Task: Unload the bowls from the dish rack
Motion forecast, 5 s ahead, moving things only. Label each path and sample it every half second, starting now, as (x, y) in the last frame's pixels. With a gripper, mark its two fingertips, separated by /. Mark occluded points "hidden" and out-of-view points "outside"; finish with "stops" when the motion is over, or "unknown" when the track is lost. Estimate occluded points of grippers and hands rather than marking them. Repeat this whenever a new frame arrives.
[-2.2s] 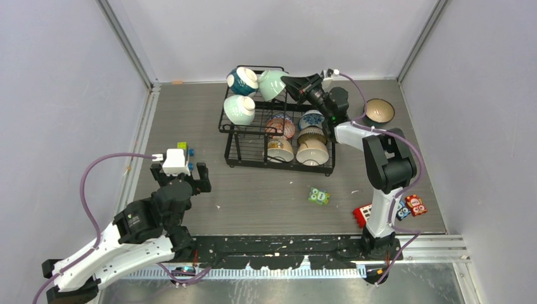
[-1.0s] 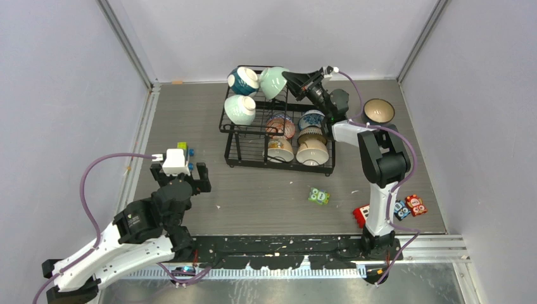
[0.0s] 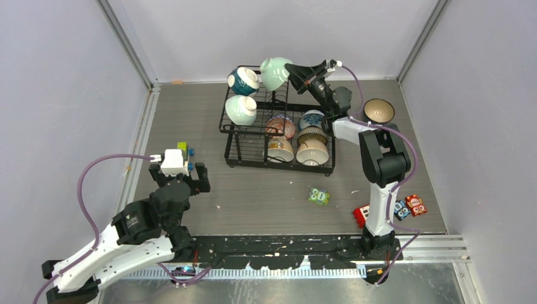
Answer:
pale green bowl: (275, 73) (276, 77) (287, 97) (306, 152) (302, 164) (297, 176) (292, 187) (289, 189) (289, 190) (286, 191) (273, 184)
robot's left gripper: (178, 168)/(207, 168) (176, 169)/(205, 168) (185, 161)/(214, 161) (215, 136)/(244, 143) (243, 142)/(269, 158) (261, 152)/(281, 170) (264, 164)/(278, 179) (274, 169)/(280, 177) (278, 177)/(280, 180) (278, 180)/(279, 181) (265, 171)/(265, 172)
robot's right gripper: (285, 65)/(284, 66) (285, 65)/(284, 66) (285, 100)/(286, 99) (306, 165)/(307, 163) (298, 188)/(299, 185) (291, 206)/(290, 203) (291, 208)/(291, 205) (289, 210)/(288, 207) (288, 211)/(287, 208) (285, 223)/(283, 198) (270, 221)/(279, 184)

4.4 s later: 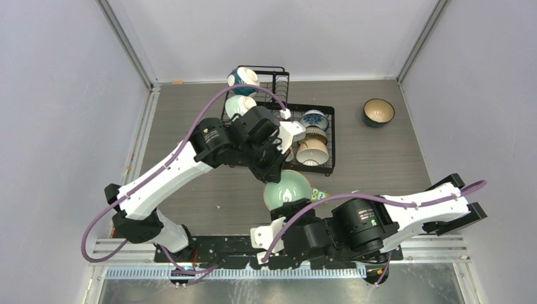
pale green bowl: (288, 192) (275, 185) (259, 177) (251, 174) (248, 173) (245, 173) (246, 172) (251, 176) (289, 134) (343, 125) (379, 127)
robot's left gripper: (279, 179)/(279, 180) (268, 174)/(269, 174) (243, 165)/(244, 166) (232, 171)/(233, 171) (231, 173)/(232, 173) (229, 174)/(230, 174) (229, 174)/(230, 174) (219, 173)/(243, 168) (204, 162)/(231, 162) (200, 172)/(227, 175) (194, 179)/(219, 181)
robot's right gripper: (286, 219)/(284, 203) (274, 224)/(279, 187) (281, 145)/(313, 127) (294, 145)/(318, 145) (264, 167)/(281, 166) (260, 168)/(272, 168) (259, 171)/(265, 170) (268, 174)/(269, 174) (303, 138)/(304, 138) (386, 121)/(387, 122) (387, 140)/(388, 141)

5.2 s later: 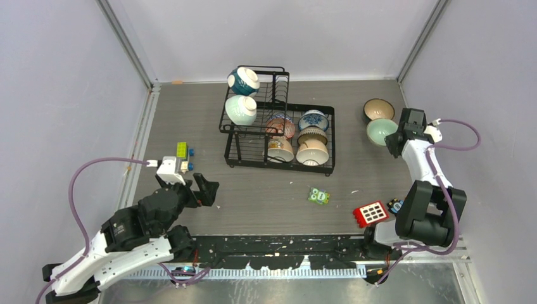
robot's left gripper: (194, 181)/(219, 182) (194, 181)/(220, 182) (192, 181)/(218, 182) (192, 181)/(218, 182) (192, 181)/(218, 182) (191, 181)/(217, 180) (205, 160)/(233, 163) (214, 117)/(236, 110) (222, 106)/(231, 92) (222, 112)/(229, 99) (226, 110)/(231, 99)
robot's right gripper: (390, 146)/(390, 147) (391, 150)/(391, 150) (389, 150)/(390, 151) (388, 148)/(390, 153) (387, 139)/(393, 156) (380, 103)/(396, 124) (322, 110)/(345, 118) (306, 133)/(326, 137) (302, 145)/(320, 148) stops

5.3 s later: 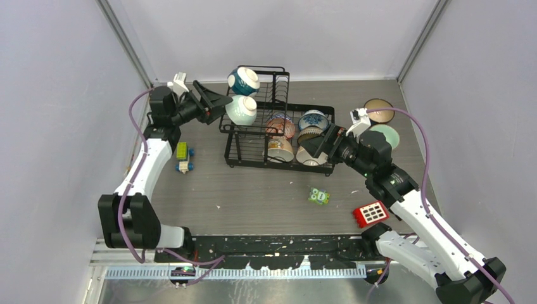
pale green bowl: (240, 110) (241, 110) (243, 110) (244, 110) (244, 109) (245, 108) (251, 105) (255, 99) (256, 97) (258, 129) (262, 172)
robot's left gripper: (228, 110)/(232, 99) (231, 107)/(233, 99) (234, 108)/(234, 103) (235, 107)/(235, 104) (235, 103)/(234, 102) (237, 101)/(237, 100) (245, 97)/(245, 96) (248, 91)/(248, 90) (252, 89)/(252, 88) (260, 133)/(261, 134) (266, 191)/(267, 193)
robot's right gripper: (302, 142)/(319, 145) (302, 142)/(319, 145) (302, 142)/(319, 146) (302, 142)/(319, 146) (302, 142)/(319, 145) (302, 142)/(319, 145) (302, 142)/(319, 145) (303, 142)/(320, 146) (318, 134)/(338, 136) (331, 139)/(353, 138) (314, 149)/(334, 147)

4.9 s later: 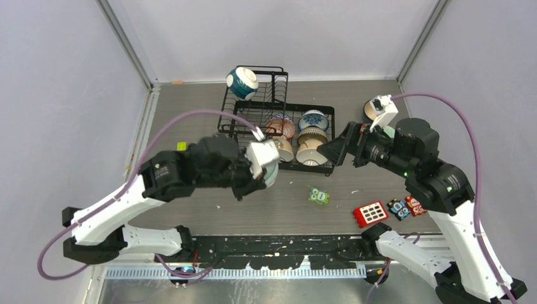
pale green bowl: (262, 169) (260, 184) (260, 197) (262, 202) (263, 203) (263, 204) (267, 202) (277, 195) (295, 186) (294, 179) (292, 179)
robot's left gripper: (266, 183)/(266, 185) (261, 208)/(261, 210) (257, 217)/(257, 218) (259, 221)/(258, 222) (259, 222)/(259, 223) (260, 222)/(259, 224) (260, 220)/(259, 225) (261, 191)/(264, 225) (260, 181)/(283, 203) (261, 181)/(289, 181) (265, 180)/(280, 179)
robot's right gripper: (318, 147)/(338, 144) (299, 171)/(320, 165) (279, 188)/(299, 177) (270, 186)/(283, 178) (271, 187)/(278, 182) (272, 193)/(278, 188) (277, 194)/(277, 193) (291, 184)/(292, 184) (311, 181)/(312, 180) (310, 176)/(311, 176) (309, 177)/(309, 177)

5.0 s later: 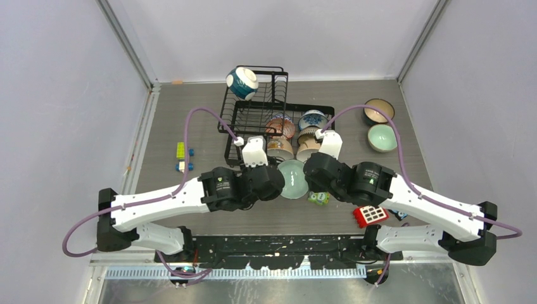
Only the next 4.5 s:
pale green bowl: (292, 179) (290, 178) (289, 178) (291, 180) (294, 182) (327, 160) (370, 127) (380, 118) (383, 125) (383, 129)
robot's left gripper: (265, 180)/(279, 179) (273, 177)/(274, 177) (273, 178)/(274, 178) (274, 180)/(275, 180) (271, 180)/(279, 180) (247, 173)/(274, 175) (216, 177)/(241, 184) (208, 182)/(232, 187) stops
robot's right gripper: (308, 177)/(309, 177) (307, 177)/(308, 177) (302, 176)/(314, 173) (306, 176)/(312, 174) (307, 176)/(308, 176) (338, 162)/(339, 162) (388, 137)/(389, 137) (393, 131)/(393, 131) (393, 138)/(394, 138) (392, 142)/(393, 143)

